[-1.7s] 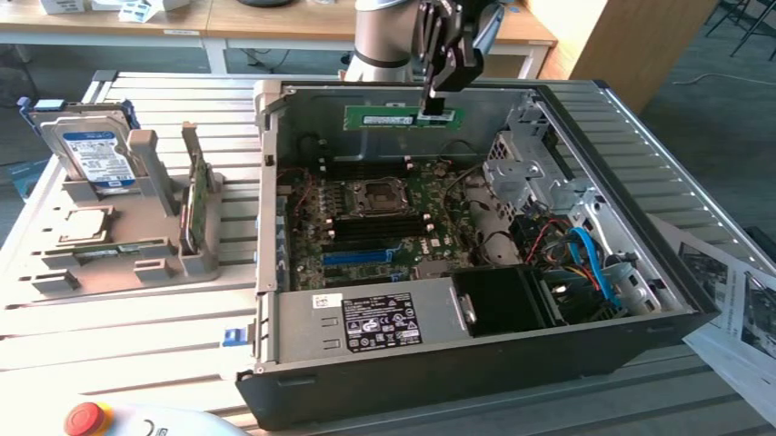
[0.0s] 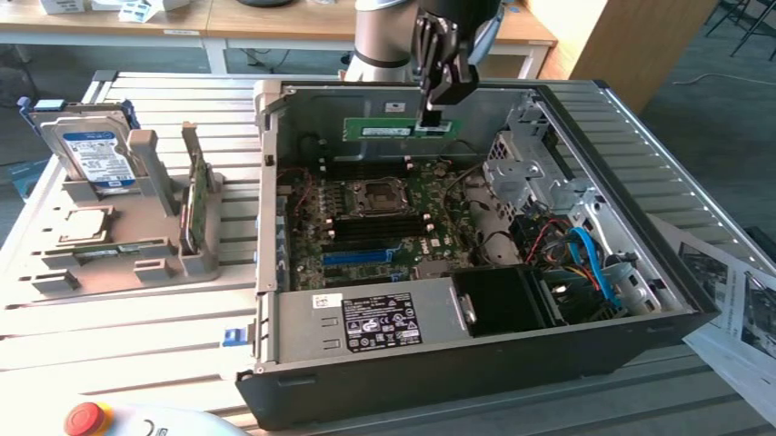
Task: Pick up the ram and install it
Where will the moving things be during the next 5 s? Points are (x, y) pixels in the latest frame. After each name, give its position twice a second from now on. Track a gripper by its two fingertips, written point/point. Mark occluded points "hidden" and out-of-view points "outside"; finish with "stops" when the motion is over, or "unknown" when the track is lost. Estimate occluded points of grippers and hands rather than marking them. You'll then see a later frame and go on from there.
green RAM stick: (401, 130) (401, 133) (400, 136) (400, 139) (399, 144) (398, 148) (397, 152) (397, 157) (396, 161) (395, 165) (395, 169)
gripper: (425, 124)/(426, 125) (424, 128)/(425, 129) (424, 130)/(424, 131) (423, 133)/(424, 134) (422, 137)/(423, 138) (421, 143)/(421, 144) (420, 147)/(420, 148) (419, 151)/(420, 152) (418, 156)/(419, 157) (417, 160)/(417, 161) (416, 164)/(417, 165)

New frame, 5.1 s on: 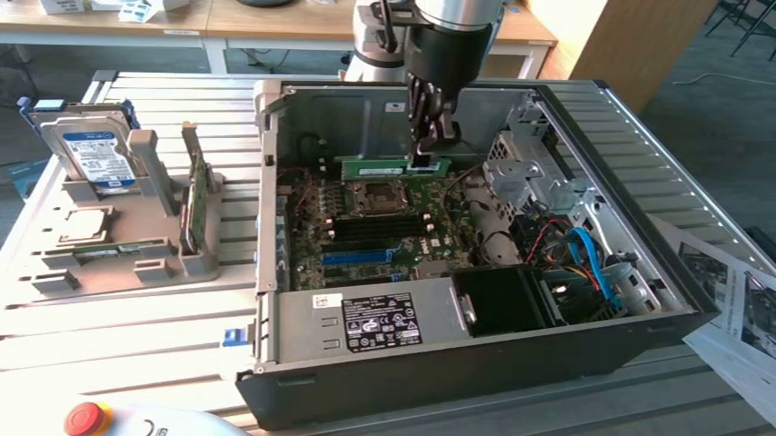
green RAM stick: (395, 170) (395, 173) (394, 175) (393, 178) (393, 181) (392, 185) (392, 189) (392, 192) (391, 196) (390, 200) (390, 203)
gripper: (416, 165)/(417, 166) (416, 168)/(416, 169) (415, 171)/(415, 172) (414, 174)/(414, 175) (413, 177)/(414, 178) (412, 182)/(413, 183) (411, 186)/(412, 187) (411, 189)/(411, 190) (410, 192)/(410, 193) (410, 195)/(410, 196) (409, 198)/(409, 199)

